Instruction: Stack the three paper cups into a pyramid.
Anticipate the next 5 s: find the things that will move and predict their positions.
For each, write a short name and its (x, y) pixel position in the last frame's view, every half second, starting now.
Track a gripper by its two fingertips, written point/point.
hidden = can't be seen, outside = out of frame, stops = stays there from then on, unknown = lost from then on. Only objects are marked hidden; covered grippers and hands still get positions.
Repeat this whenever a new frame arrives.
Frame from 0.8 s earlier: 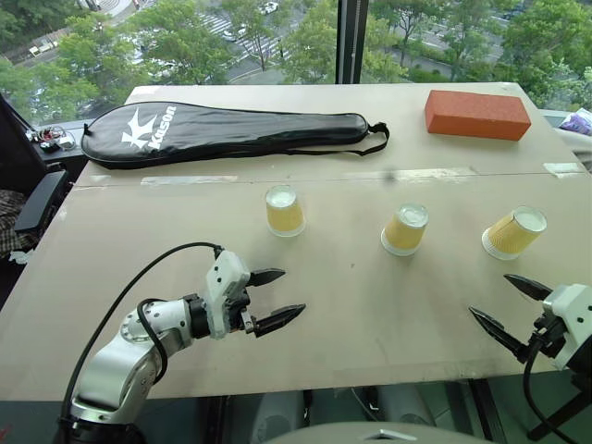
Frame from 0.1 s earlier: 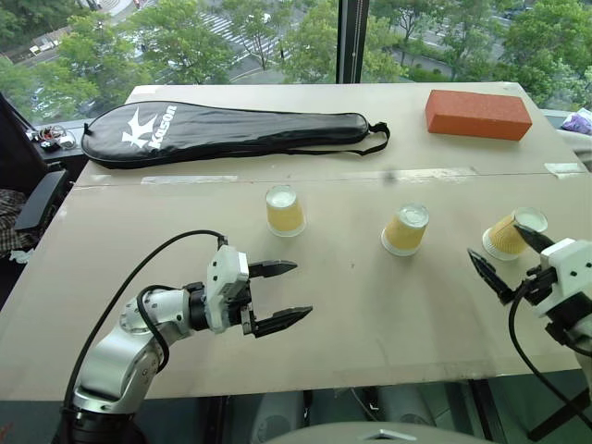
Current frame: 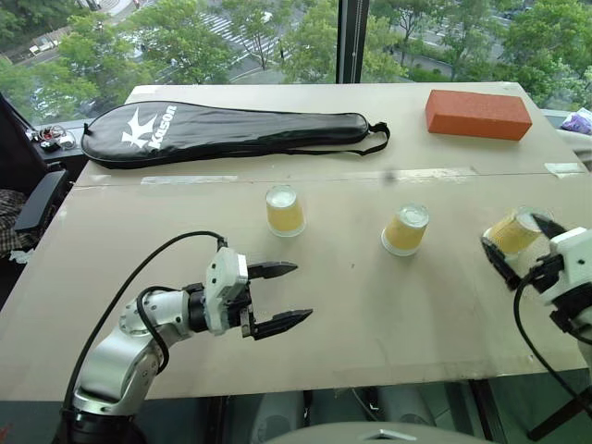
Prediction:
yellow paper cup: (285, 211) (283, 211) (282, 212) (281, 212) (281, 212) (281, 212) (284, 211) (288, 210) (321, 213) (367, 230) (384, 249)
yellow paper cup: (404, 230) (404, 230) (403, 230) (404, 231) (410, 236) (416, 242) (423, 244) (427, 245) stops
left gripper: (299, 266)/(314, 310) (298, 271)/(313, 316) (297, 275)/(312, 322) (296, 277)/(312, 324) (296, 276)/(313, 323) (295, 275)/(313, 321) (271, 243)/(296, 277) (259, 205)/(287, 227) (312, 199)/(330, 219) (368, 216)/(377, 235) (385, 226)/(396, 258)
right gripper: (530, 213)/(480, 237) (524, 204)/(475, 226) (517, 196)/(471, 215) (482, 195)/(443, 216) (457, 206)/(425, 227) (432, 218)/(407, 238) (435, 217)/(409, 246) (447, 229)/(419, 270) (462, 254)/(432, 301) (477, 266)/(443, 313) (493, 264)/(452, 305)

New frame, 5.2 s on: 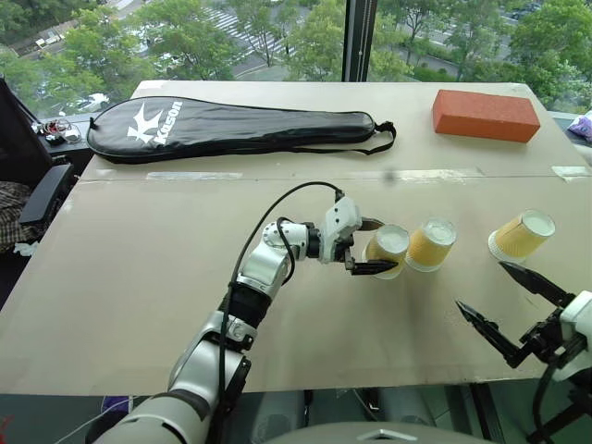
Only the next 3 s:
yellow paper cup: (522, 237) (522, 237) (522, 237) (493, 212) (431, 210) (432, 211) (436, 214)
left gripper: (386, 225)/(399, 264) (348, 237)/(355, 279) (345, 229)/(357, 278) (323, 220)/(341, 261) (299, 244)/(315, 282) (293, 251)/(311, 289) (279, 265)/(299, 299)
right gripper: (499, 262)/(455, 300) (570, 222)/(510, 234) (547, 218)/(512, 218) (514, 188)/(486, 200) (449, 178)/(420, 208) (457, 197)/(425, 236) (496, 243)/(466, 283)

